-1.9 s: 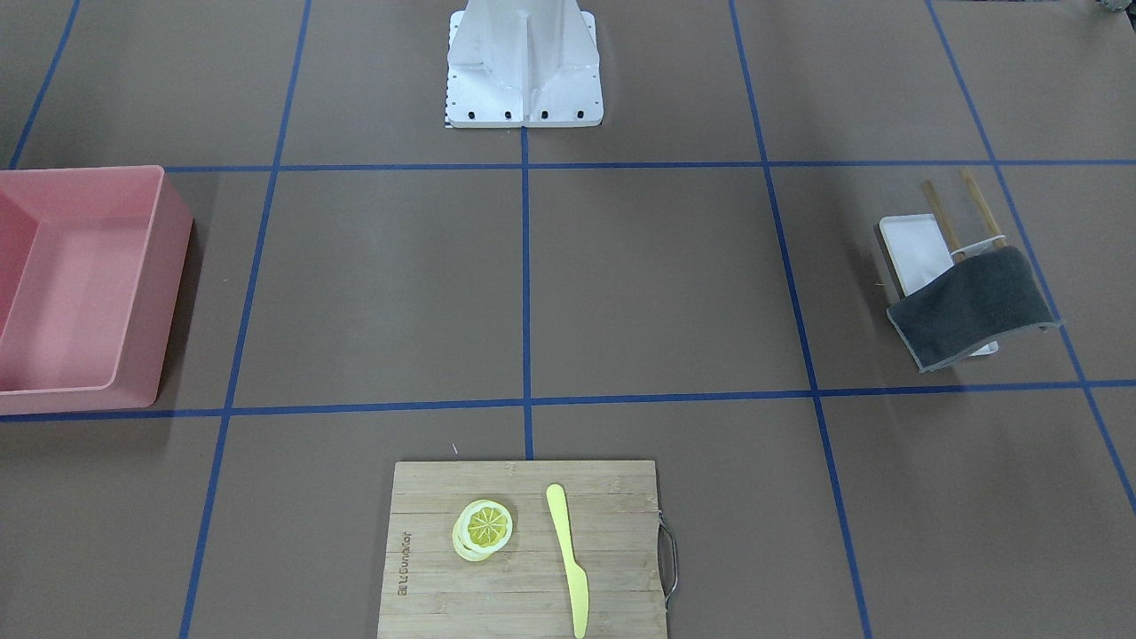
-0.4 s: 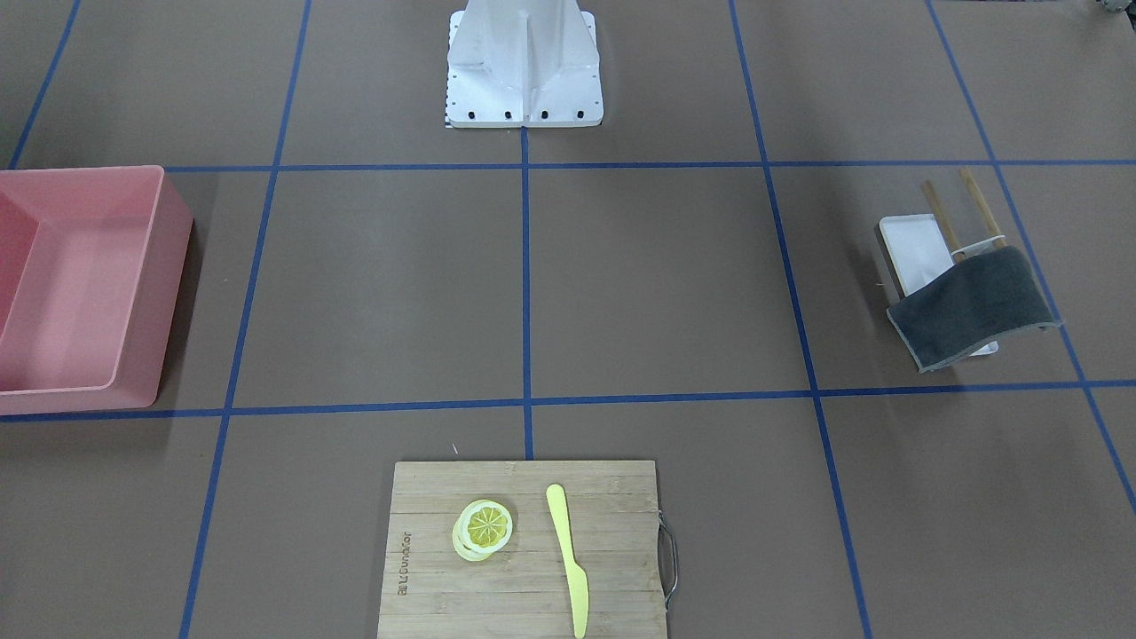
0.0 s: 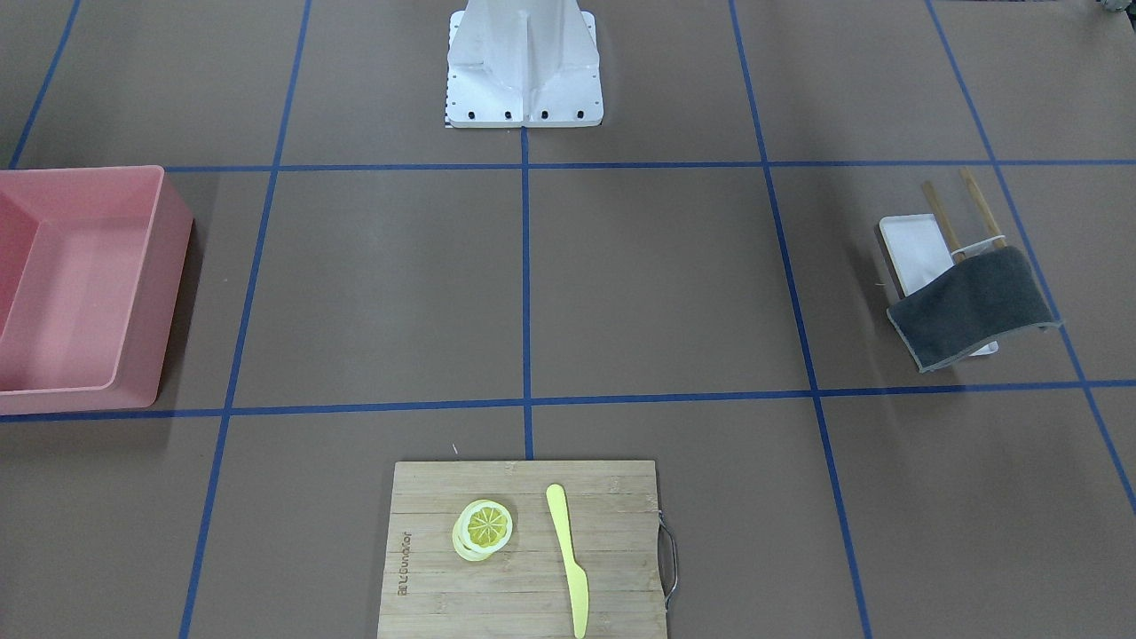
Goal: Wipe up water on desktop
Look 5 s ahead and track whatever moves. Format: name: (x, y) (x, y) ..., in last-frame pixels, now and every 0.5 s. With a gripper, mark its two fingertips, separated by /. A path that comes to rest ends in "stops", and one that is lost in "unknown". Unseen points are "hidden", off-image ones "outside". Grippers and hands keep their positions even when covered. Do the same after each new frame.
robot's left gripper: outside outside outside outside outside outside outside outside/(1118, 278) (1118, 273)/(1086, 274) (1101, 273)/(1071, 267) (1096, 269)/(1070, 266)

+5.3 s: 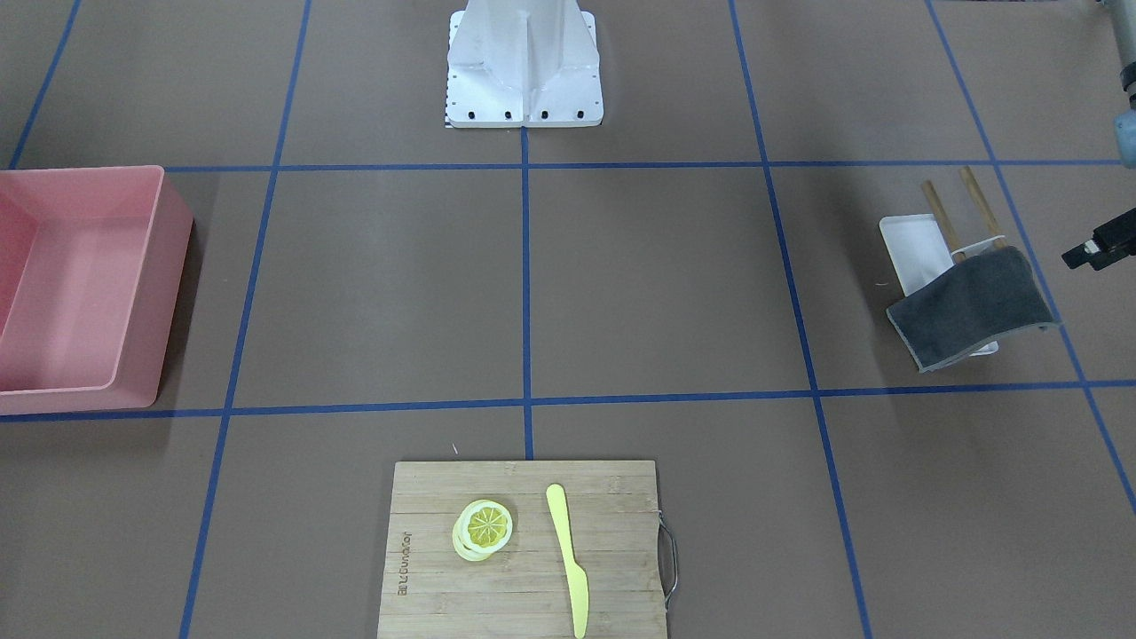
robot's left gripper: (1091, 266)/(1067, 263) (1098, 270)/(1072, 266) outside/(1134, 302) outside (1106, 255)/(1100, 263) (1066, 257)/(1054, 263) (1049, 259)/(1037, 264) (1035, 262)/(1021, 266) (1026, 266)/(1016, 270) (1015, 263)/(1011, 264) (1011, 261)/(1011, 261)

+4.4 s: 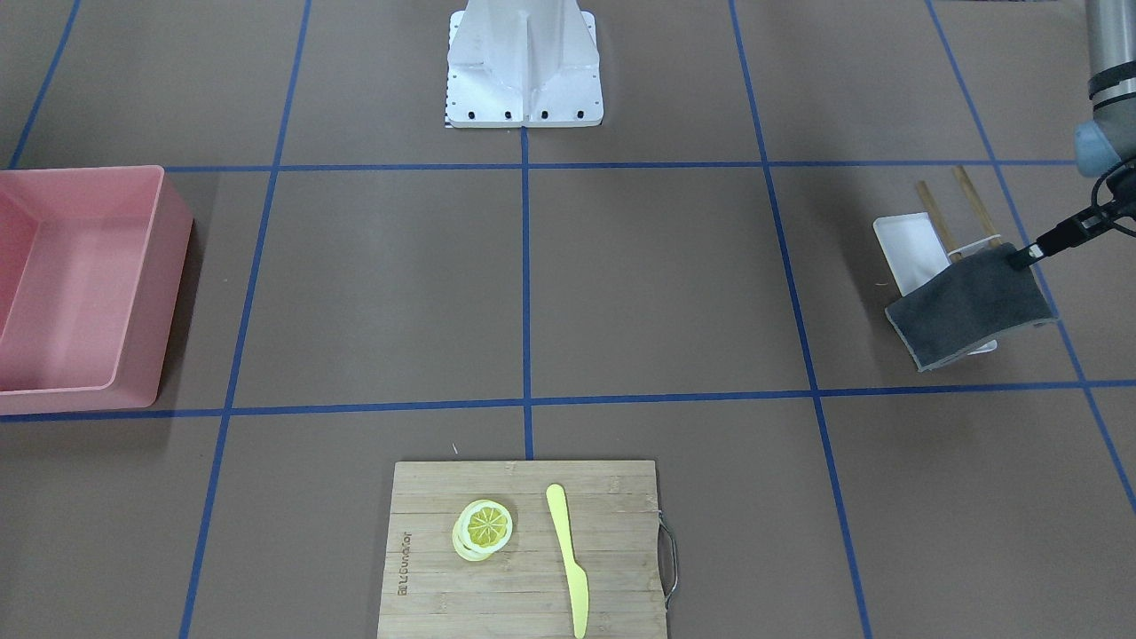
dark grey cloth: (969, 305) (981, 298) (993, 290) (1012, 282) (1076, 272) (1109, 284) (1005, 330) (900, 376) (768, 366) (635, 342) (552, 290)
robot's left gripper: (1016, 264)/(1012, 265) (1012, 261)/(1011, 261) (1015, 265)/(1015, 266) (1073, 250)/(1073, 250) outside outside outside (991, 352)/(991, 354) (776, 339)/(775, 341) (651, 307)/(650, 308) (562, 252)/(560, 254)
robot's right gripper: outside outside outside outside outside outside (73, 248)/outside (265, 234)/(188, 294) (439, 197)/(373, 251) (494, 177)/(432, 231) (503, 176)/(443, 230)

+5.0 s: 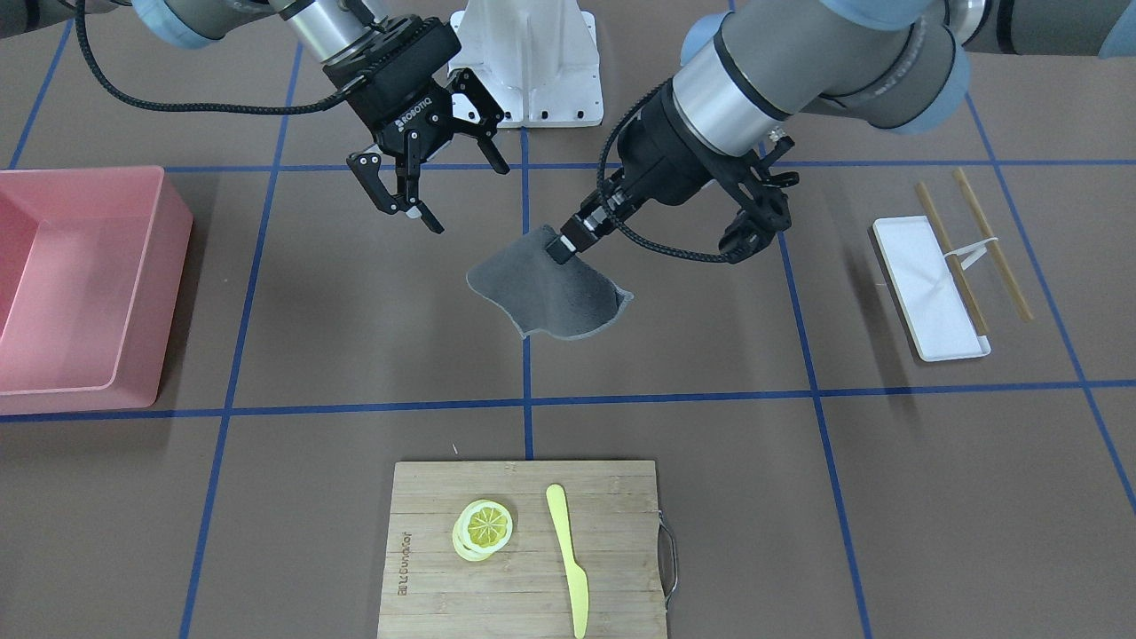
dark grey cloth: (548, 288) (535, 271) (522, 255) (509, 242) (495, 251) (481, 259) (452, 273) (380, 307) (308, 341) (272, 362) (290, 362)
robot's left gripper: (560, 250)/(558, 251) (521, 206)/(519, 207) (515, 200)/(513, 201) (515, 203)/(513, 204) (518, 205)/(514, 208) (547, 202)/(510, 222) (626, 212)/(581, 228) (753, 270)/(693, 272) (988, 318)/(902, 306) (1108, 336)/(1013, 334) (1129, 330)/(1038, 333)
robot's right gripper: (503, 176)/(443, 230) (504, 185)/(448, 235) (501, 197)/(464, 230) (492, 208)/(479, 220) (486, 213)/(485, 215) (487, 213)/(485, 214) (453, 230)/(451, 231) (360, 273)/(359, 274) (289, 303)/(287, 304) (246, 325)/(245, 326) (253, 337)/(252, 337)

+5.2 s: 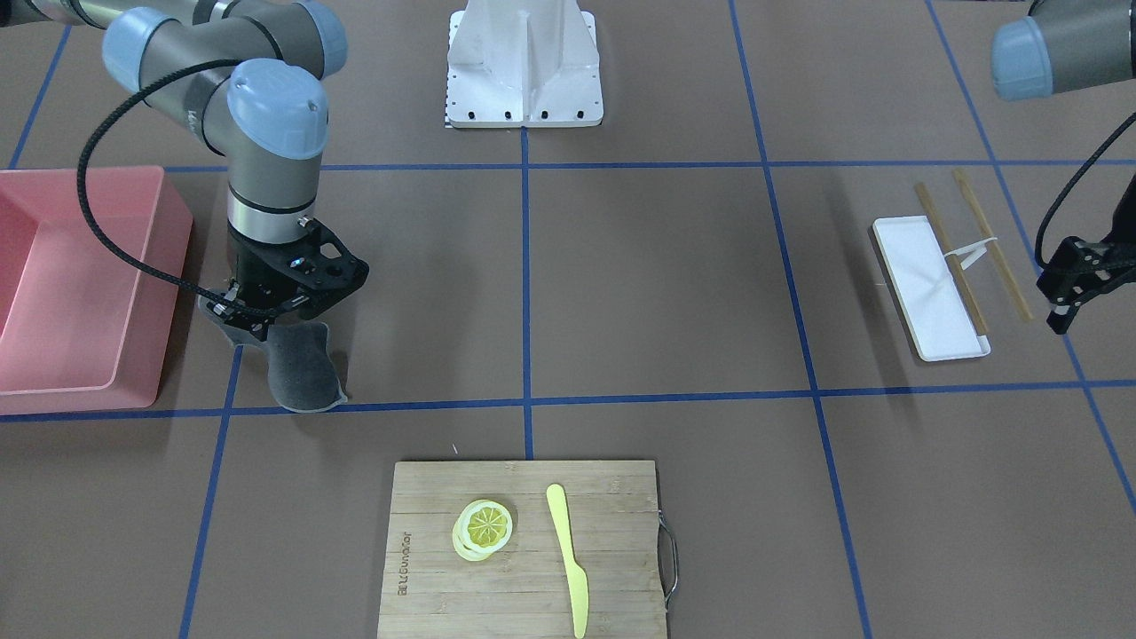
dark grey cloth: (296, 362) (345, 335) (394, 307) (474, 258) (540, 227) (558, 225) (511, 259) (466, 292) (422, 314) (369, 342) (316, 370)
robot's left gripper: outside/(1057, 329) outside/(1111, 312) outside/(1126, 316) outside outside outside outside outside/(1134, 299) outside/(1134, 300) outside outside
robot's right gripper: (263, 335)/(262, 336) (313, 318)/(312, 319) (401, 273)/(400, 274) (479, 225)/(478, 225) (548, 184)/(547, 185) (563, 196)/(562, 197) (500, 251)/(499, 252) (441, 283)/(440, 284) (396, 310)/(394, 311) (335, 342)/(334, 343) (256, 374)/(255, 375)

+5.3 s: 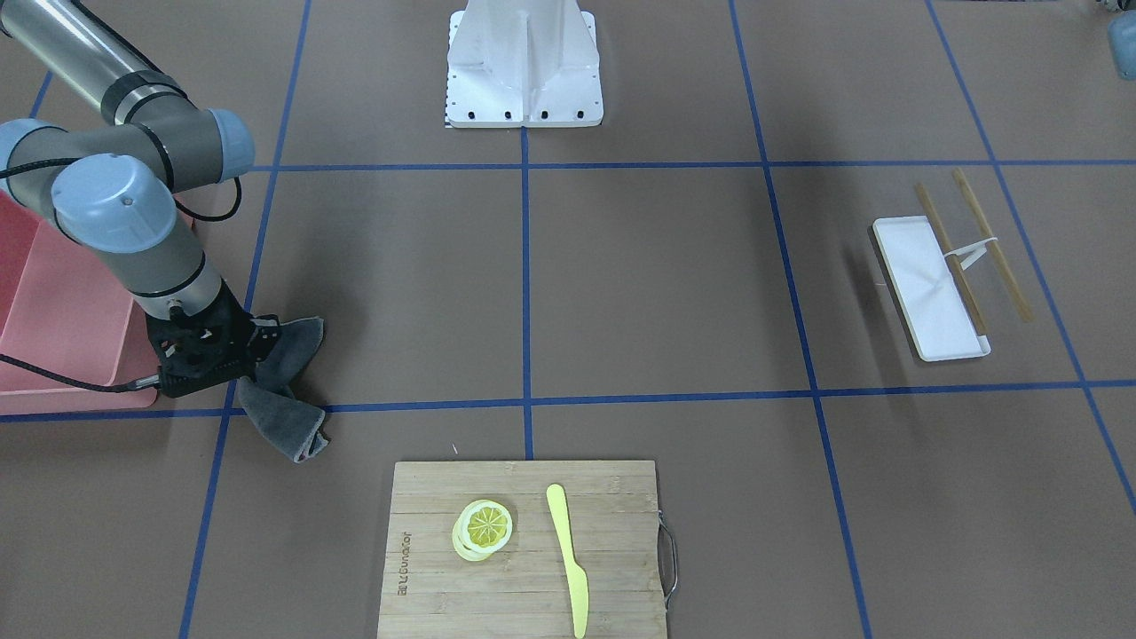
dark grey cloth: (284, 387) (343, 339) (402, 290) (446, 253) (397, 291) (347, 328) (270, 335) (190, 336) (134, 322) (78, 308) (35, 298)
robot's right gripper: (252, 378)/(250, 379) (348, 327)/(346, 327) (438, 237)/(437, 238) (448, 213)/(446, 213) (383, 260)/(382, 260) (316, 309)/(314, 309) (243, 332)/(242, 332) (159, 302)/(157, 302) outside outside outside

